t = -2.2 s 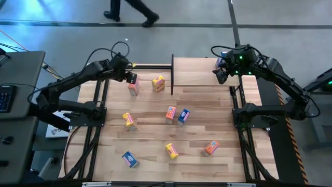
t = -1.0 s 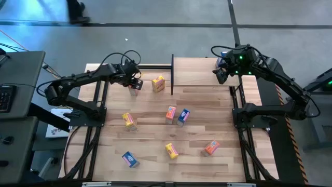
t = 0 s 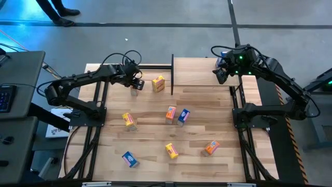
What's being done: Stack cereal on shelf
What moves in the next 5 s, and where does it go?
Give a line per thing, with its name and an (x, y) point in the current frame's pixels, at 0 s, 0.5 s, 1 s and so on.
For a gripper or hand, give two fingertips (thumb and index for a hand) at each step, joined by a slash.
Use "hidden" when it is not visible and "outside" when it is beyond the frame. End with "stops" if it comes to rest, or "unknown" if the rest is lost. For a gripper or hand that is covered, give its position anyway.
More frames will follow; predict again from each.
orange cereal box: (134, 88) (134, 88) (134, 88) (134, 88) (134, 88) (134, 88) (134, 88) (134, 88) (134, 88) (134, 85) (139, 73)
robot's left gripper: (132, 82)/(137, 84) (130, 82)/(135, 84) (130, 82)/(135, 84) (130, 82)/(136, 84) (130, 82)/(136, 84) (130, 82)/(137, 85) (128, 83)/(135, 85) (129, 84)/(135, 86) (130, 85)/(135, 87) (130, 84)/(134, 85) (133, 69)/(136, 72)

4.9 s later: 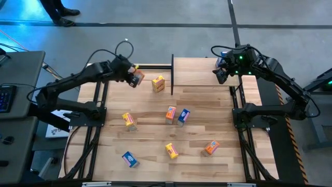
orange cereal box: (137, 77) (145, 56) (156, 55) (166, 54) (177, 52) (178, 57) (178, 61) stops
human hand: outside outside outside outside (153, 183)/(150, 179) (155, 183)/(153, 178) (157, 183)/(156, 178) (157, 181)/(156, 176) stops
robot's left gripper: (131, 73)/(134, 75) (138, 55)/(141, 58) (151, 43)/(153, 47) (162, 44)/(164, 48) (172, 50)/(173, 54) (175, 56)/(175, 60) stops

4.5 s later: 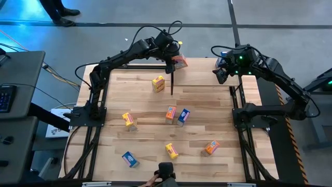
human hand: (158, 182)/(158, 175) (157, 181)/(157, 174) (156, 181)/(156, 174) (154, 182)/(154, 173) (153, 182)/(154, 173) (154, 182)/(155, 173) (153, 182)/(154, 173) (151, 182)/(150, 174) (150, 182)/(149, 174) (152, 183)/(151, 174) (153, 183)/(153, 175)
robot's left gripper: (176, 57)/(177, 62) (176, 56)/(177, 62) (175, 54)/(177, 61) (173, 53)/(175, 59) (174, 54)/(176, 61) (174, 55)/(176, 62) (174, 55)/(176, 62) (171, 51)/(174, 60) (167, 55)/(170, 64) (170, 56)/(172, 64) (173, 57)/(175, 65)

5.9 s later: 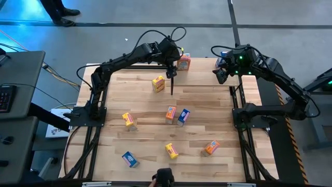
robot's left gripper: (174, 60)/(177, 69) (169, 62)/(171, 71) (165, 68)/(167, 76) (164, 87)/(164, 96) (167, 113)/(163, 123) (166, 130)/(158, 139) (166, 139)/(158, 147) (171, 143)/(162, 152) (173, 145)/(164, 153) stops

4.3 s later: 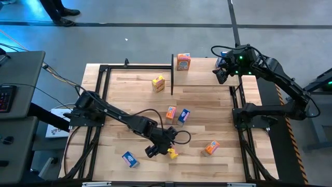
yellow cereal box: (172, 151) (172, 151) (172, 152) (174, 150) (181, 138) (187, 128) (191, 123) (191, 121) (191, 116) (192, 110) (194, 108)
robot's left gripper: (174, 145)/(165, 152) (173, 145)/(165, 152) (171, 147)/(166, 152) (172, 147)/(168, 151) (180, 133)/(178, 138) (185, 121)/(183, 127) (188, 115)/(186, 121) (188, 114)/(187, 120) (188, 109)/(188, 115) (188, 104)/(188, 109) (189, 101)/(190, 107)
robot's right gripper: (213, 71)/(218, 66) (213, 71)/(218, 66) (213, 71)/(218, 66) (213, 71)/(218, 66) (213, 71)/(218, 66) (213, 71)/(218, 66) (212, 70)/(218, 65) (212, 71)/(218, 65) (206, 84)/(208, 75) (204, 96)/(204, 85) (198, 104)/(197, 94)

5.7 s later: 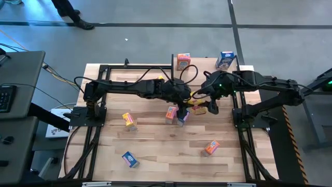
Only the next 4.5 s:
yellow cereal box: (197, 105) (197, 105) (197, 105) (197, 105) (197, 104) (197, 101) (197, 92) (200, 77) (208, 68) (214, 71)
robot's left gripper: (193, 99)/(194, 105) (193, 99)/(194, 105) (193, 99)/(194, 105) (194, 97)/(195, 103) (194, 97)/(196, 104) (192, 91)/(194, 100) (184, 88)/(184, 98) (174, 83)/(174, 93) (169, 84)/(169, 94) (167, 87)/(168, 96)
robot's right gripper: (198, 105)/(198, 94) (198, 103)/(198, 96) (198, 103)/(198, 97) (199, 103)/(199, 97) (198, 103)/(198, 97) (198, 100)/(199, 95) (197, 93)/(198, 87) (200, 75)/(202, 69) (215, 66)/(218, 60) (213, 72)/(216, 67)

